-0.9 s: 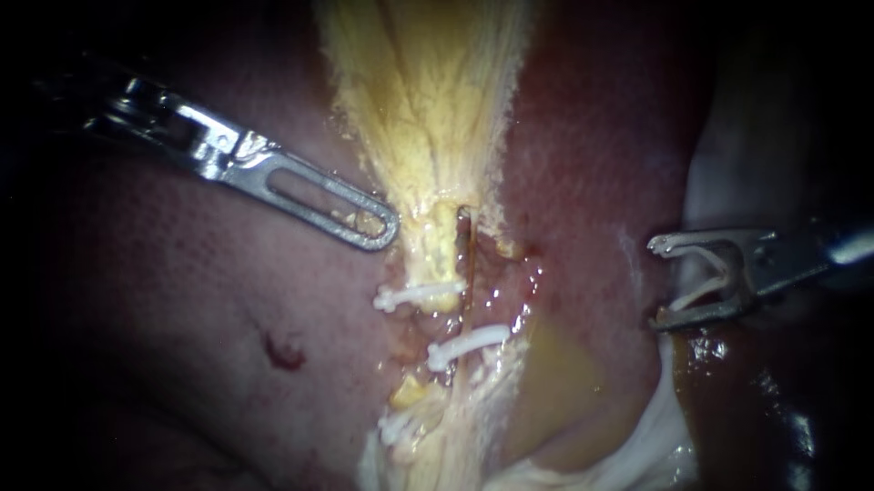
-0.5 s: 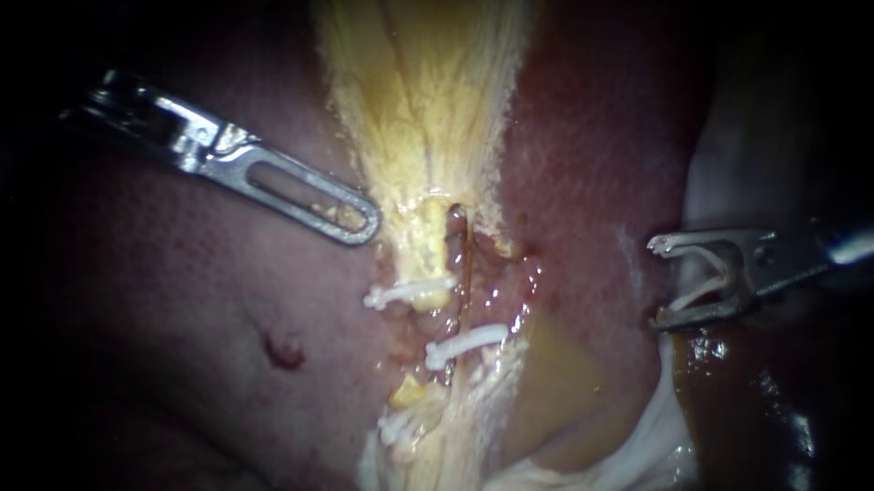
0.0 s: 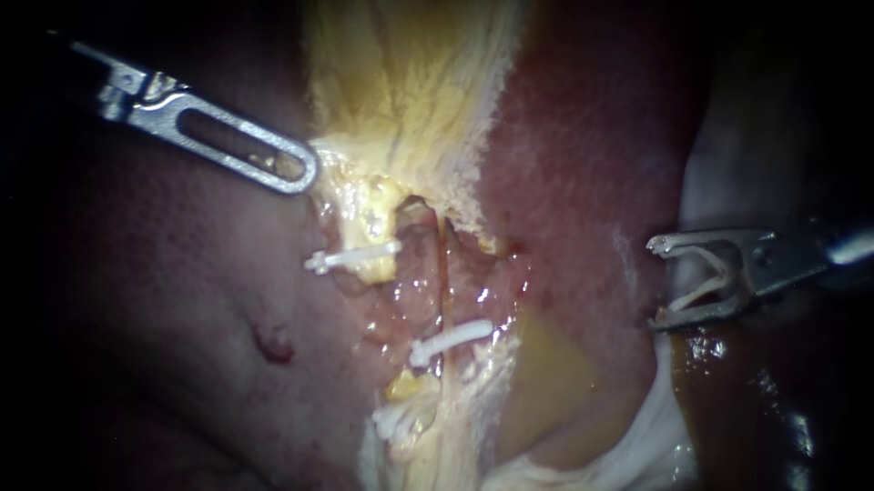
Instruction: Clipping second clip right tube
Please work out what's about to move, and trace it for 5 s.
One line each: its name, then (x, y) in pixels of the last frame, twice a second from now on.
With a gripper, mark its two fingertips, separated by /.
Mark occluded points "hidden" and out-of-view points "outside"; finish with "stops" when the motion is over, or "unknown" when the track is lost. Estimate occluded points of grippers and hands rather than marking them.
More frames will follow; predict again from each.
white surgical clip: (699, 280) (684, 281) (616, 290) (555, 297) (511, 295) (491, 298) (479, 309) (467, 318) (454, 327) (453, 351) (449, 379)
right gripper: (649, 244)/(651, 327) (634, 247)/(639, 330) (565, 257)/(569, 342) (505, 265)/(506, 346) (468, 265)/(462, 339) (454, 271)/(444, 340) (443, 284)/(432, 349) (428, 296)/(419, 360) (413, 306)/(406, 371) (408, 331)/(408, 400) (396, 361)/(408, 431)

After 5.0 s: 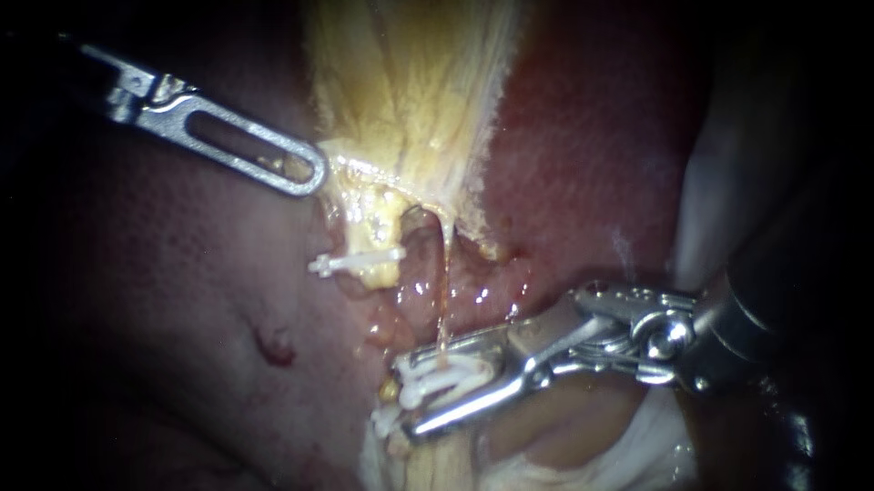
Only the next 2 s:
white surgical clip: (449, 379) (455, 368) (456, 367) (452, 359) (463, 357)
thin reddish tube: (445, 300) (449, 296) (451, 296) (455, 296) (463, 296)
right gripper: (396, 361)/(408, 431) (399, 351)/(414, 417) (400, 352)/(415, 413) (396, 370)/(402, 387) (407, 367)/(412, 385)

